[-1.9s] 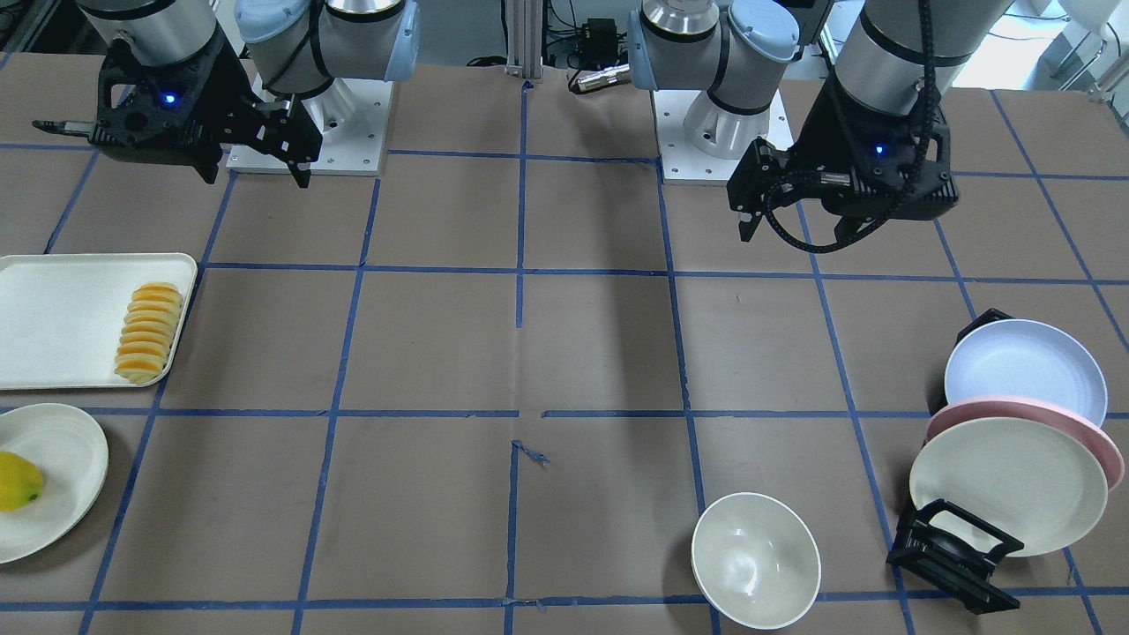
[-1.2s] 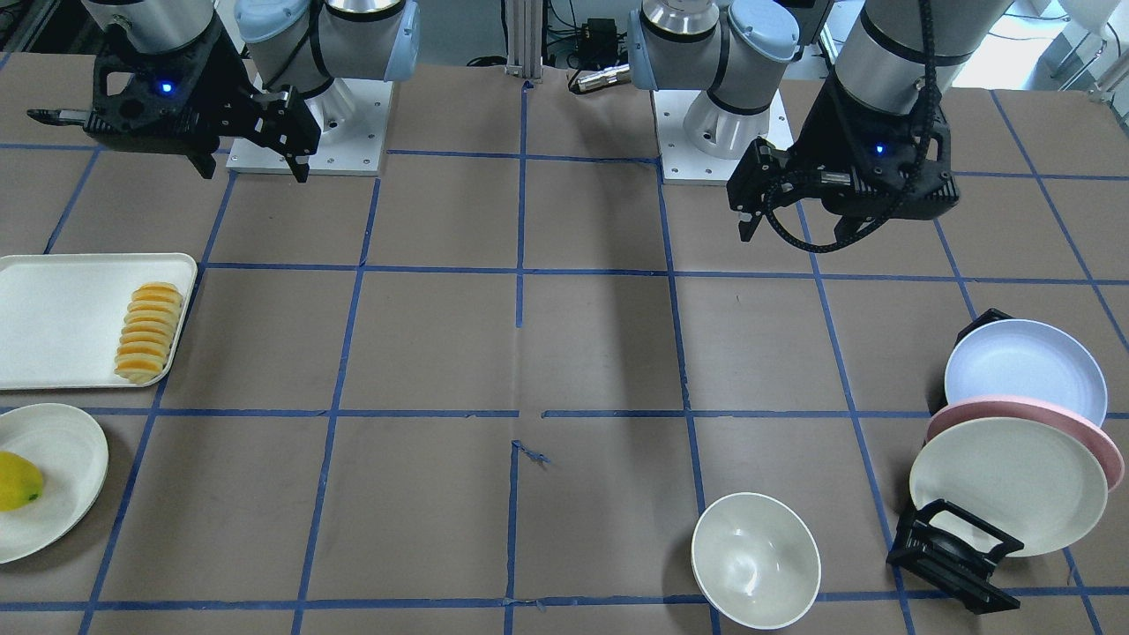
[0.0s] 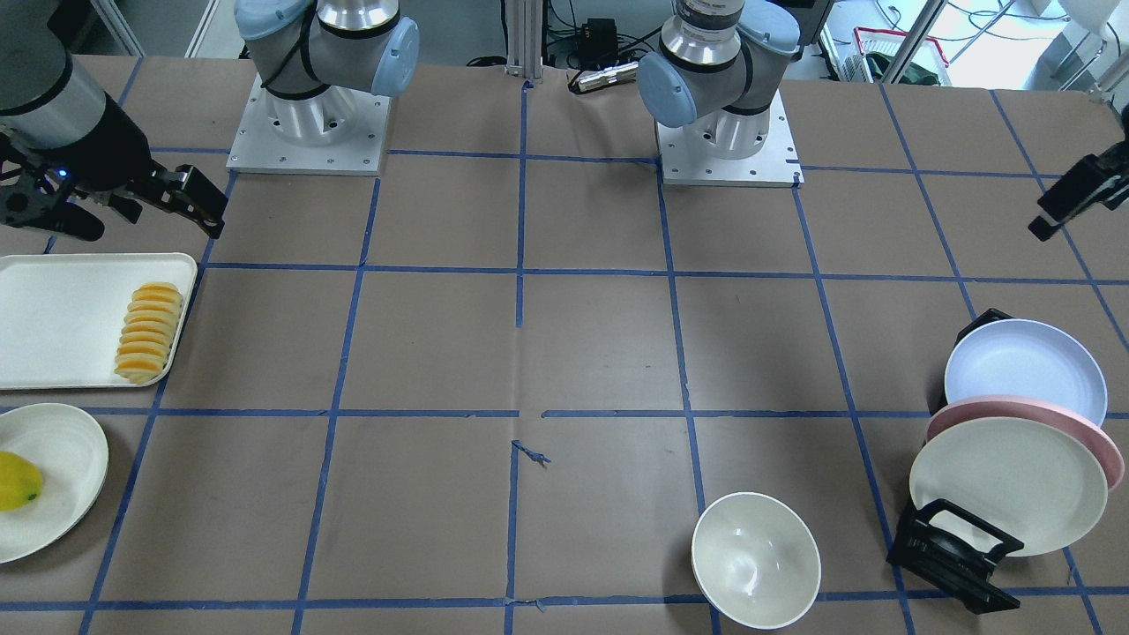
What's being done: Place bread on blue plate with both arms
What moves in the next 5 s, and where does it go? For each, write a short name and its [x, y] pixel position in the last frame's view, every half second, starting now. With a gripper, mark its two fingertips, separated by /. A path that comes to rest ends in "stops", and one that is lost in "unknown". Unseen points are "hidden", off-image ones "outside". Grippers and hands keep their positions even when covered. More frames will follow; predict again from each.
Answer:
ridged yellow bread loaf: [148, 332] [148, 332] [148, 332] [148, 332] [148, 332] [148, 332] [148, 332] [147, 332] [144, 332] [124, 320] [101, 304]
blue plate: [1025, 377] [1025, 377] [1025, 377] [1027, 377] [1026, 374] [1020, 369] [1014, 365] [1007, 345] [995, 298] [865, 294] [687, 308]
robot's left gripper: [1100, 207]/[1038, 235] outside/[1095, 301] [1110, 310]/[1073, 344] [1090, 319]/[1059, 347] [1074, 330]/[1056, 346] [1059, 339]/[1054, 344] [1056, 336]/[1056, 336] [1062, 323]/[1062, 323] [1066, 263]/[1066, 263] [959, 230]/[959, 230] [754, 292]/[754, 292]
robot's right gripper: [219, 233]/[143, 219] [175, 282]/[100, 272] [154, 314]/[81, 314] [165, 320]/[97, 321] [169, 326]/[103, 327] [171, 333]/[106, 334] [169, 335]/[107, 335] [167, 338]/[121, 338] [149, 339]/[140, 339] [114, 320]/[107, 320] [98, 311]/[92, 311]

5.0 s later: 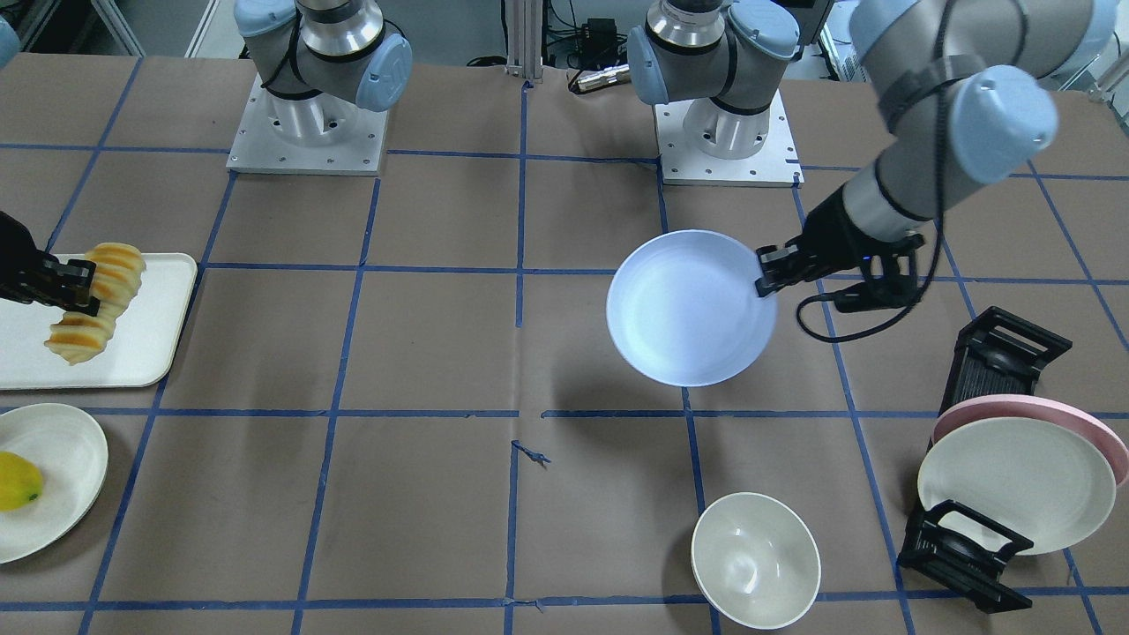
ridged yellow bread loaf: [97, 303] [192, 323] [288, 340] [390, 354] [480, 367] [493, 371] [506, 374] [519, 377] stops
blue plate: [692, 307] [593, 340] [525, 363] [519, 366] stops
robot's left gripper: [763, 289]/[763, 289] [627, 339]/[627, 339] [583, 349]/[583, 349] [639, 366]/[603, 365] [761, 296]/[684, 291] [815, 217]/[731, 210] [821, 213]/[734, 202] [829, 218]/[742, 213] [826, 219]/[740, 216] stops
robot's right gripper: [96, 310]/[89, 310] [191, 327]/[184, 326] [283, 350]/[277, 350] [395, 369]/[388, 369] [487, 362]/[481, 362] [514, 366]/[509, 367] [523, 378]/[518, 379] [539, 377]/[502, 381] [520, 367]/[450, 373] [389, 303]/[309, 303] [345, 240]/[262, 236]

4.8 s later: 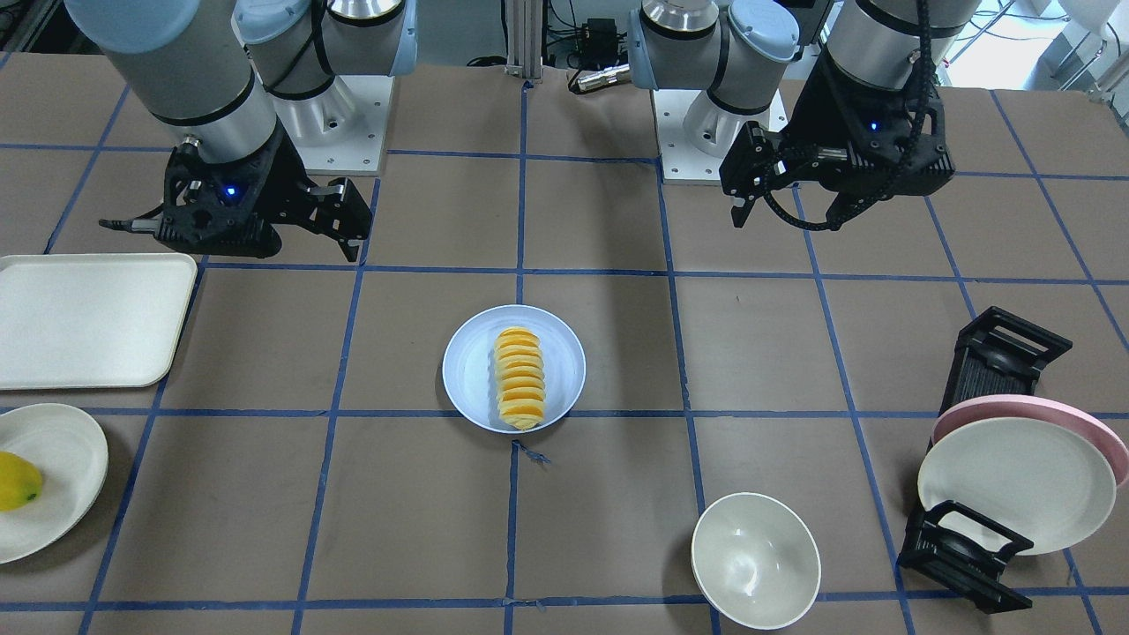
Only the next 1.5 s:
robot's right gripper: [353, 255]/[271, 252] [340, 206]/[255, 202] [330, 194]/[244, 187] [329, 192]/[243, 185]

